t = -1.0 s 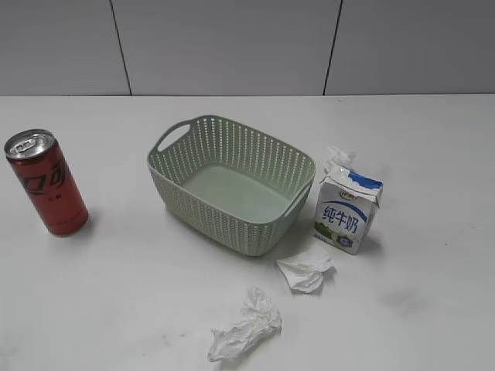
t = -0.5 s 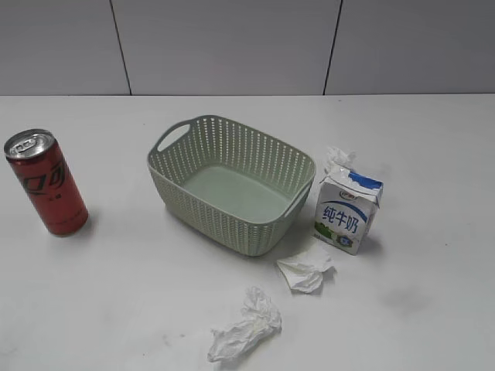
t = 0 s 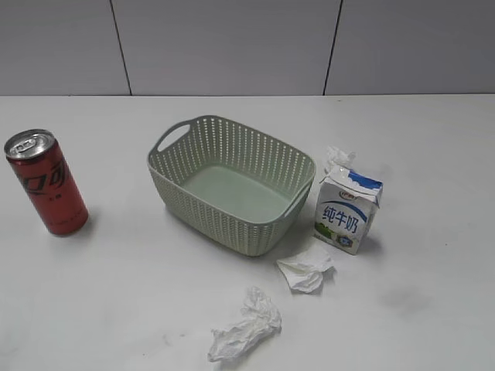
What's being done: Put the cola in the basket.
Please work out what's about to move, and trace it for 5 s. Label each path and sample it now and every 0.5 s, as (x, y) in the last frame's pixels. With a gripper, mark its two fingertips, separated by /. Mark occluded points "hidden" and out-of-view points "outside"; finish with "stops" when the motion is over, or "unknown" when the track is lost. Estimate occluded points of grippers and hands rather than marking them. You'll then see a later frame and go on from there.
red cola can: (47, 182) (47, 182) (47, 182) (47, 182) (47, 182) (47, 182) (45, 161) (42, 122) (150, 88) (220, 130) (234, 154)
robot's left gripper: outside outside outside outside/(25, 139) outside/(29, 139) (1, 165)/(49, 177) (5, 174)/(44, 185) outside/(27, 141) (101, 28)/(143, 47) (203, 114)/(235, 134) (213, 138)/(241, 157)

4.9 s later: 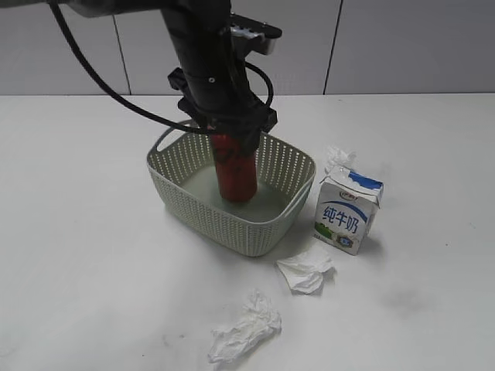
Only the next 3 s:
red cola can: (234, 152) (236, 160) (240, 162) stops
robot's left gripper: (212, 133)/(241, 152) (213, 136)/(249, 160) (171, 59)/(215, 77) outside/(29, 41) outside outside outside

